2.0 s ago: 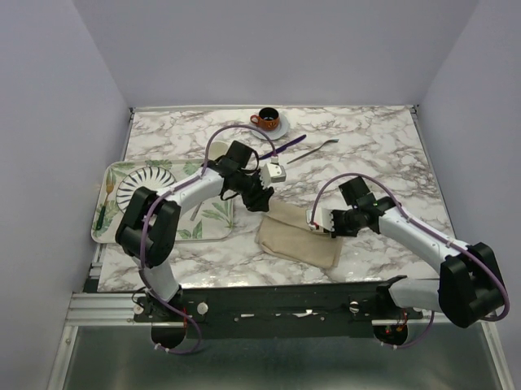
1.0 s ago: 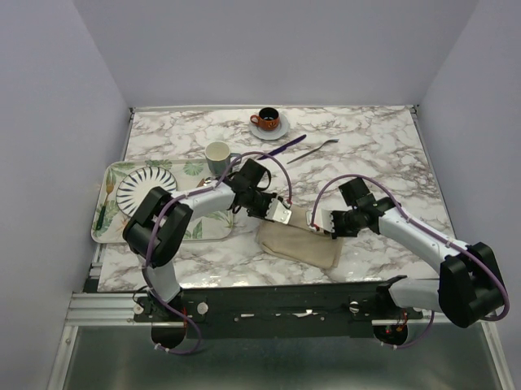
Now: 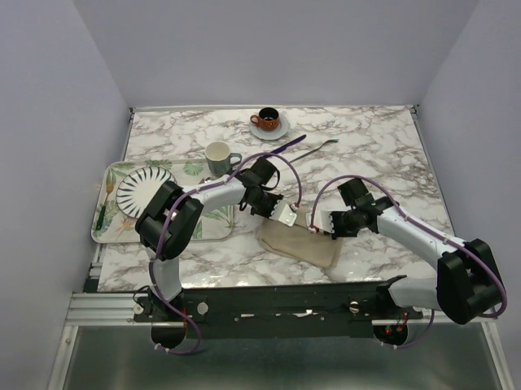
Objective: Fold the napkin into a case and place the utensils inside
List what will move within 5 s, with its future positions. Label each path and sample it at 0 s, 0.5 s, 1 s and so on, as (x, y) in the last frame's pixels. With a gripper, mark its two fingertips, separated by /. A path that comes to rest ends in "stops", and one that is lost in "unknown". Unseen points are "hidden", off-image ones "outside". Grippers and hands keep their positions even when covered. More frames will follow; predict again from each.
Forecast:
beige cloth napkin: (300, 235) (300, 235) (300, 235) (300, 235) (300, 235) (300, 234) (301, 233) (302, 232) (302, 232) (301, 226) (301, 221)
robot's left gripper: (274, 214)/(274, 215) (276, 211)/(276, 211) (275, 209)/(273, 213) (274, 210)/(274, 210) (273, 208)/(273, 208) (272, 217)/(272, 217) (273, 221)/(273, 221) (273, 221)/(273, 221) (273, 221)/(273, 221) (268, 216)/(268, 217) (279, 186)/(282, 188)
robot's right gripper: (335, 231)/(335, 231) (336, 230)/(336, 230) (335, 229)/(335, 229) (335, 228)/(335, 228) (336, 224)/(336, 224) (337, 232)/(337, 232) (339, 231)/(339, 231) (339, 229)/(339, 229) (338, 231)/(338, 231) (334, 224)/(334, 224) (335, 217)/(335, 217)

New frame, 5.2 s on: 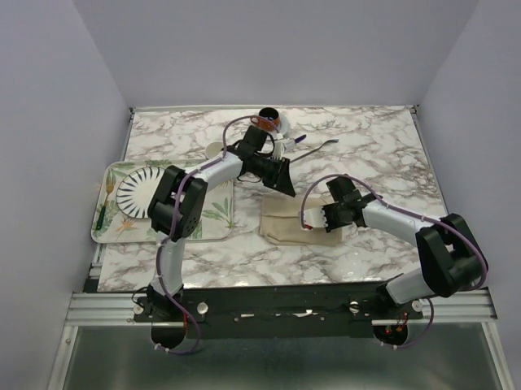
robot's left gripper: (293, 193)/(295, 194) (300, 204)/(302, 203) (301, 204)/(302, 203) (303, 205)/(304, 204) (301, 204)/(303, 203) (298, 200)/(300, 199) stops
robot's right gripper: (335, 216)/(335, 216) (338, 219)/(338, 219) (334, 206)/(336, 190) (325, 205)/(328, 205) (321, 220)/(323, 221) (324, 213)/(326, 215) (332, 203)/(337, 203) (342, 207)/(350, 207) (342, 203)/(348, 204) (344, 208)/(344, 208) (339, 221)/(339, 221)

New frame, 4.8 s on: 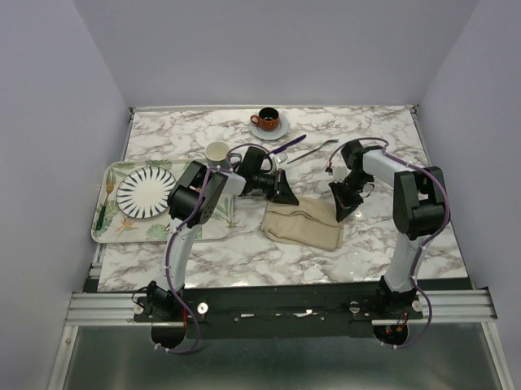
robot's left gripper: (298, 203)/(298, 203) (295, 188)/(297, 187) (323, 199)/(323, 199) (333, 199)/(333, 199) (333, 205)/(333, 205) (333, 205)/(333, 205) (334, 205)/(334, 205) (321, 203)/(322, 203) (300, 201)/(300, 201) (306, 199)/(311, 204) (298, 233)/(299, 246)
robot's right gripper: (338, 220)/(338, 220) (343, 218)/(343, 218) (343, 218)/(343, 218) (343, 217)/(343, 217) (343, 217)/(343, 217) (340, 200)/(344, 199) (335, 224)/(336, 224) (336, 223)/(336, 224) (335, 216)/(336, 217) (331, 204)/(333, 204) (325, 209)/(328, 209)

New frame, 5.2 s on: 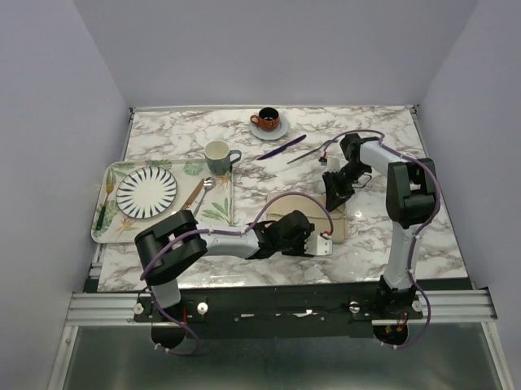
beige cloth napkin: (307, 219) (307, 219) (309, 220) (308, 220) (307, 221) (305, 226) (290, 243) (280, 241) stops
robot's left gripper: (300, 232)/(300, 245) (302, 241)/(302, 241) (305, 235)/(305, 235) (306, 221)/(306, 221) (305, 223)/(305, 223) (303, 228)/(303, 228) (288, 243)/(288, 243) (278, 242)/(278, 242) (273, 234)/(274, 235) (264, 230)/(267, 231) (259, 234)/(264, 235)
robot's right gripper: (327, 210)/(329, 210) (327, 215)/(328, 214) (329, 224)/(330, 224) (329, 224)/(330, 224) (328, 216)/(331, 214) (330, 213)/(335, 200) (307, 237)/(306, 220) (295, 244)/(294, 236) (295, 240)/(295, 240) (295, 238)/(295, 238) (293, 233)/(293, 233)

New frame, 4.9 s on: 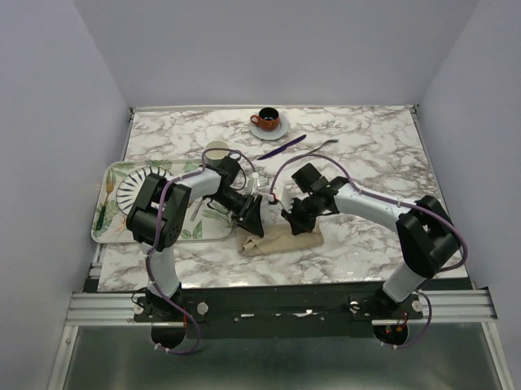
robot's left gripper: (259, 234)/(264, 235) (259, 235)/(262, 235) (255, 241)/(256, 241) (253, 240)/(253, 240) (252, 242)/(252, 242) (251, 241)/(251, 241) (251, 241)/(251, 241) (259, 210)/(263, 217) (285, 219)/(288, 227) (295, 223)/(299, 229) (289, 228)/(293, 233)
robot's right gripper: (293, 232)/(293, 232) (292, 232)/(292, 232) (292, 230)/(292, 230) (291, 228)/(291, 228) (291, 233)/(292, 231) (298, 228)/(302, 222) (300, 232)/(301, 231) (300, 232)/(300, 232) (298, 230)/(298, 230) (299, 232)/(299, 232) (300, 233)/(300, 233)

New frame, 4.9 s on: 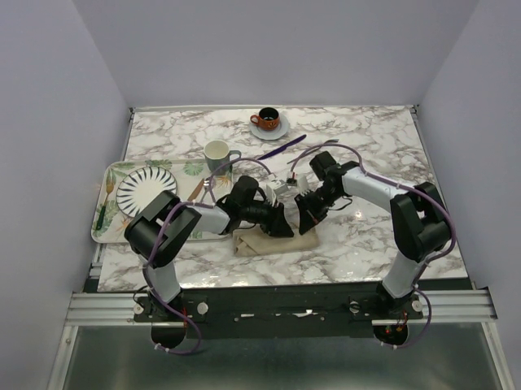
robot's left gripper: (290, 229)/(294, 233) (294, 224)/(298, 230) (295, 230)/(299, 234) (297, 234)/(297, 234) (296, 236)/(296, 236) (298, 232)/(301, 234) (300, 237)/(300, 237) (294, 235)/(294, 235) (290, 237)/(290, 237) stops

